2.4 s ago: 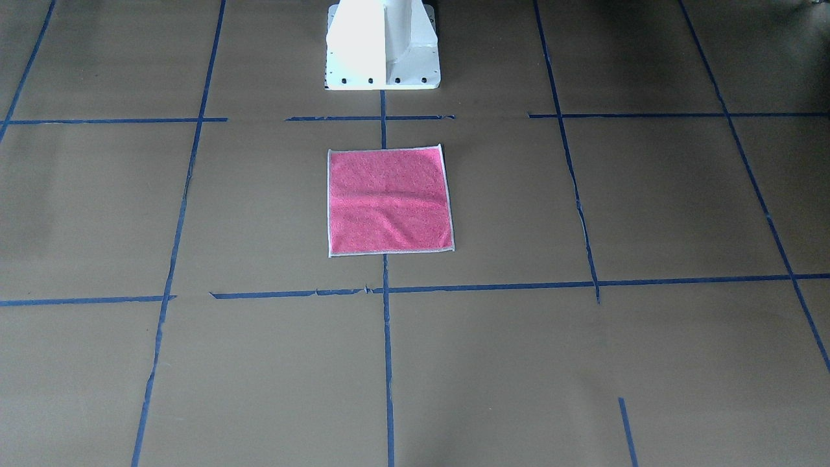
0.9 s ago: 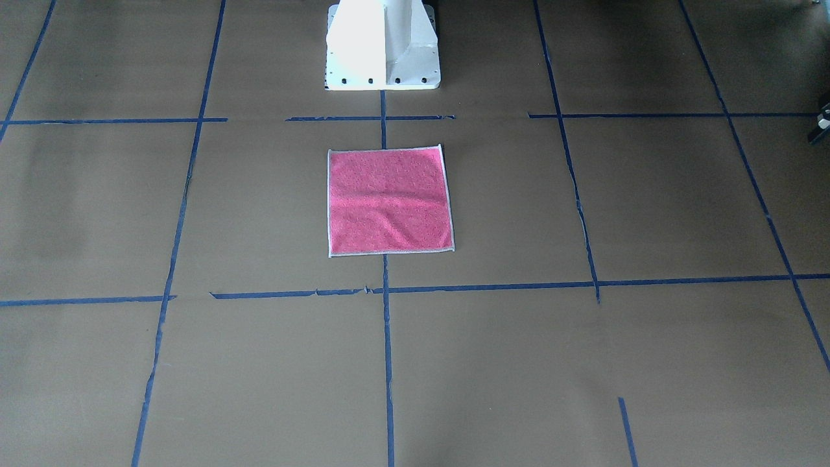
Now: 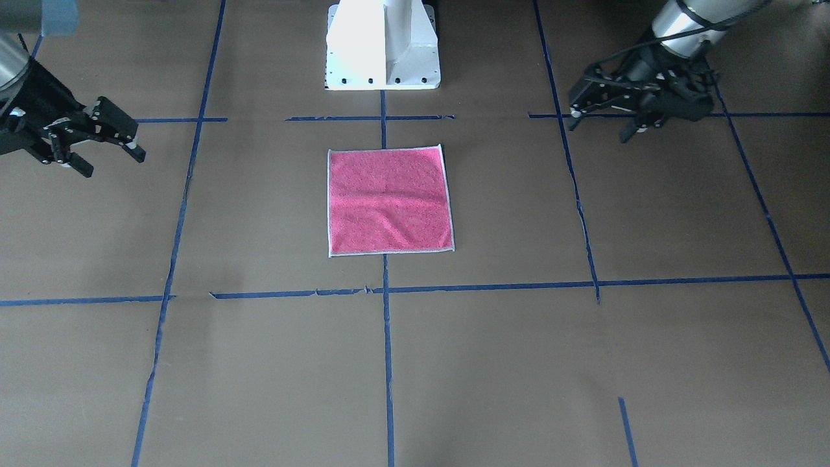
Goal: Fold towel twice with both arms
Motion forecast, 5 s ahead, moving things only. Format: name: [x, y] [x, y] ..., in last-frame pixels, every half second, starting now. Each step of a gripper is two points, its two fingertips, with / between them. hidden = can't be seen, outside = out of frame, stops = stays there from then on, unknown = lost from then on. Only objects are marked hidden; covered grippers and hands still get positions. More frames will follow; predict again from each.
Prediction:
robot's left gripper: [621, 142]/[572, 130] [506, 124]/[471, 123] [473, 125]/[441, 127] [456, 134]/[427, 136] [454, 143]/[429, 146] [451, 153]/[427, 157] [439, 163]/[432, 164] stops
robot's right gripper: [140, 159]/[91, 173] [226, 148]/[181, 153] [303, 139]/[257, 138] [323, 138]/[281, 136] [328, 139]/[285, 137] stops

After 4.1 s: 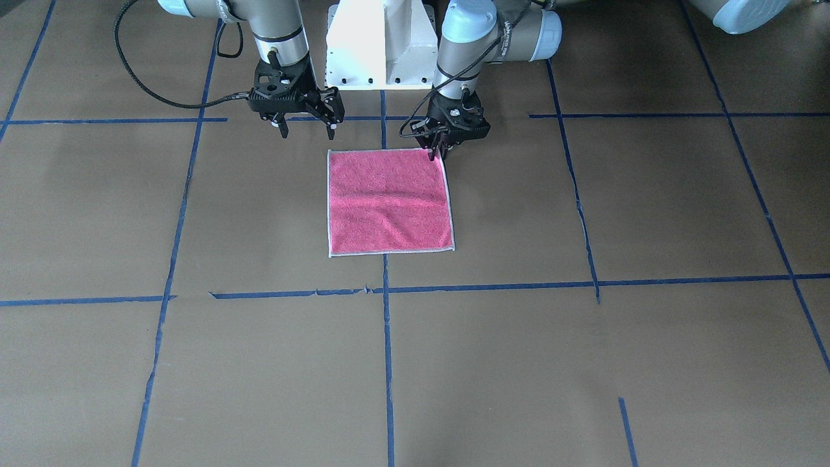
robot's right gripper: [331, 136]/[288, 135] [330, 136]/[288, 135] [331, 135]/[289, 134] [342, 147]/[304, 143] [343, 152]/[313, 147] [342, 152]/[319, 147] [342, 152]/[320, 147] [340, 153]/[323, 149] [339, 154]/[324, 151] stops

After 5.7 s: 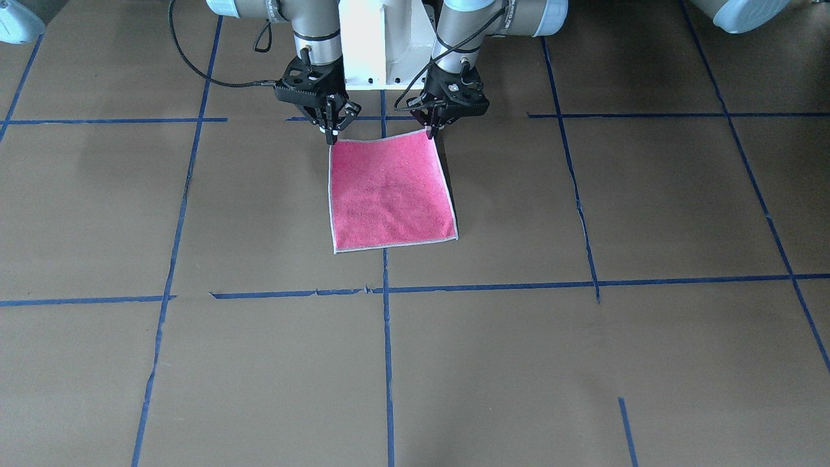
pink and grey towel: [390, 192] [392, 178] [394, 164] [396, 175] [397, 184] [396, 190] stops
robot's left gripper: [429, 139]/[429, 139] [431, 103]/[431, 103] [440, 117]/[440, 118] [448, 138]/[447, 138] [444, 159]/[443, 159] [448, 174]/[446, 175] [478, 202]/[446, 207] [484, 192]/[439, 196] [477, 169]/[434, 172] [454, 161]/[427, 165] [451, 168]/[426, 172]
robot's right gripper: [332, 140]/[332, 140] [324, 109]/[324, 109] [332, 131]/[331, 131] [344, 171]/[343, 171] [339, 187]/[339, 187] [336, 197]/[336, 197] [348, 234]/[335, 231] [342, 243]/[294, 237] [253, 243]/[197, 246] [187, 238]/[127, 247] [180, 237]/[120, 246]

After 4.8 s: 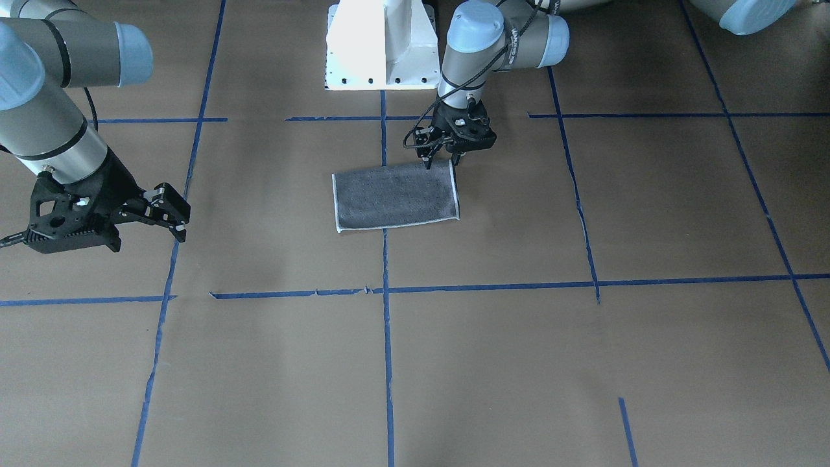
pink and grey towel: [396, 196] [396, 196] [396, 196] [393, 197] [383, 200] [376, 202] [371, 204] [366, 205] [360, 202] [353, 198] [353, 198]
robot's left gripper: [452, 167]/[427, 170] [451, 171]/[429, 174] [447, 173]/[435, 175] [438, 174]/[437, 174] [413, 174]/[412, 174] [366, 190]/[365, 190] [343, 197]/[341, 197] [341, 197]/[339, 197] [338, 186]/[336, 186] [344, 170]/[324, 169] [371, 155]/[324, 150]
robot's right gripper: [182, 237]/[122, 246] [180, 237]/[120, 246] [179, 238]/[119, 247] [179, 238]/[119, 247] [156, 239]/[95, 248] [106, 239]/[43, 250] [90, 238]/[26, 249] [88, 240]/[24, 251] [87, 240]/[24, 251] [87, 240]/[23, 251] [77, 241]/[12, 252]

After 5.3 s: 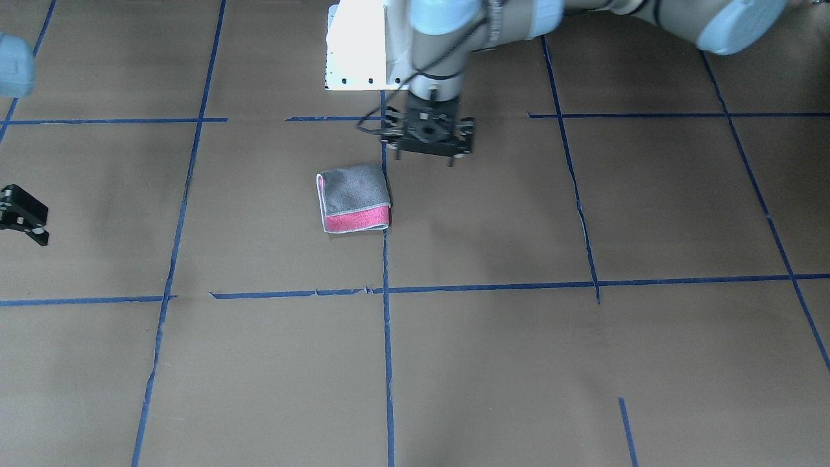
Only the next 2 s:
robot's left gripper: [448, 166]/[400, 160] [614, 176]/[562, 163] [790, 152]/[737, 141] outside/[808, 119] outside
robot's right gripper: [42, 240]/outside outside outside outside outside

